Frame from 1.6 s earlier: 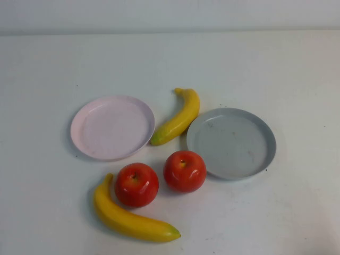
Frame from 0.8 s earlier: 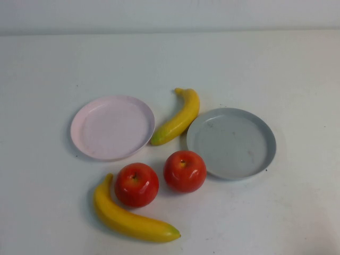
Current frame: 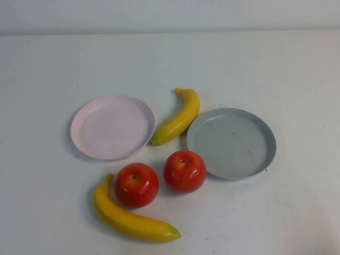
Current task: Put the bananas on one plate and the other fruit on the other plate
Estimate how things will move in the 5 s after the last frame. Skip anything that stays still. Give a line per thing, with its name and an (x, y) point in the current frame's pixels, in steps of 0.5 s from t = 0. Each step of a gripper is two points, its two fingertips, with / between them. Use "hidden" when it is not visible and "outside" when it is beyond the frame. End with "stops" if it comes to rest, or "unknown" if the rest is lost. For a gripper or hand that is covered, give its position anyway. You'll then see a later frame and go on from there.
red apple: (137, 185) (137, 185) (137, 185) (137, 185) (137, 185) (137, 185) (137, 185) (137, 185) (140, 184) (141, 183) (109, 126)
robot's left gripper: outside outside (15, 213)/(15, 213) (90, 183)/(90, 184) (135, 195)/(135, 196) (113, 166)/(139, 194) (123, 170)/(146, 199) (126, 165)/(149, 192) (129, 172)/(152, 197) (130, 171)/(151, 192) (91, 108)/(120, 121)

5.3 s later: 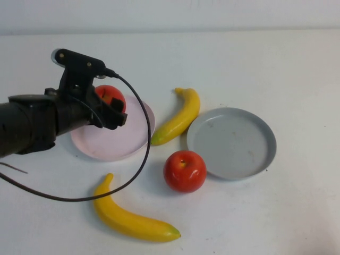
red apple: (107, 104) (98, 120) (94, 106) (101, 106) (109, 113) (105, 115) (117, 125) (127, 131) stops
red apple: (185, 171) (185, 171) (185, 171) (185, 171) (185, 171) (185, 171) (185, 171) (185, 171) (186, 172) (188, 174) (161, 142)
robot's left gripper: (93, 98)/(121, 107) (84, 114)/(112, 122) (76, 84)/(109, 92) (87, 95)/(118, 102) (96, 111)/(125, 108) (129, 97)/(156, 104) (185, 161)/(191, 199) (185, 152)/(199, 184) (182, 154)/(198, 184) (182, 157)/(196, 183) (183, 158)/(196, 182)

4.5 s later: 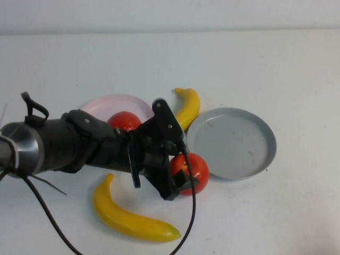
red apple: (188, 174) (161, 142) (134, 111) (112, 99) (98, 114) (91, 121) stops
robot's left gripper: (182, 157)/(196, 183) (183, 158)/(196, 182) (165, 117)/(185, 136) (72, 85)/(99, 88) (75, 111)/(106, 113) (78, 77)/(108, 80) (64, 88)/(64, 88) (50, 145)/(50, 145) (3, 159)/(3, 159) outside outside

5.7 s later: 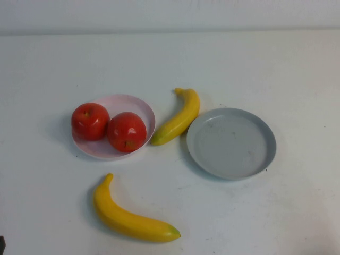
large yellow banana: (128, 218) (128, 218) (128, 218) (128, 218) (128, 218) (128, 218) (128, 218) (128, 218) (142, 204) (200, 141) (238, 125)
robot's right gripper: outside outside outside outside (279, 157)/(279, 157) (161, 183)/(171, 174) (125, 231)/(137, 209) (129, 235)/(140, 213) (132, 233)/(139, 216) (171, 146)/(187, 137) (232, 135)/(247, 133)

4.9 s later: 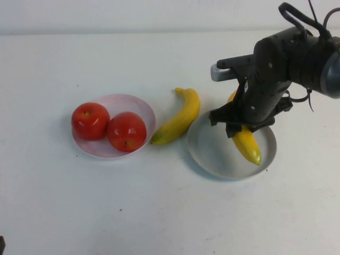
large yellow banana: (238, 123) (234, 132) (230, 134) (232, 135) (235, 136) stops
small yellow banana: (181, 118) (181, 118) (181, 118) (182, 117) (182, 116) (187, 111) (198, 115) (216, 139) (219, 151) (218, 150) (216, 147)
robot's right gripper: (230, 133)/(246, 130) (222, 143)/(245, 142) (181, 92)/(205, 93) (173, 100)/(195, 100) (180, 106)/(195, 106) (176, 87)/(191, 87) (191, 92)/(207, 90) (211, 128)/(227, 125) (213, 128)/(233, 123) (213, 117)/(234, 112) (206, 119)/(227, 114)

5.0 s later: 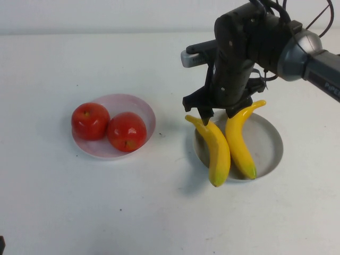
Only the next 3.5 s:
robot's right gripper: (206, 119)/(227, 114) (253, 134)/(253, 133) (306, 202)/(306, 202) (324, 180)/(324, 180) outside outside outside outside

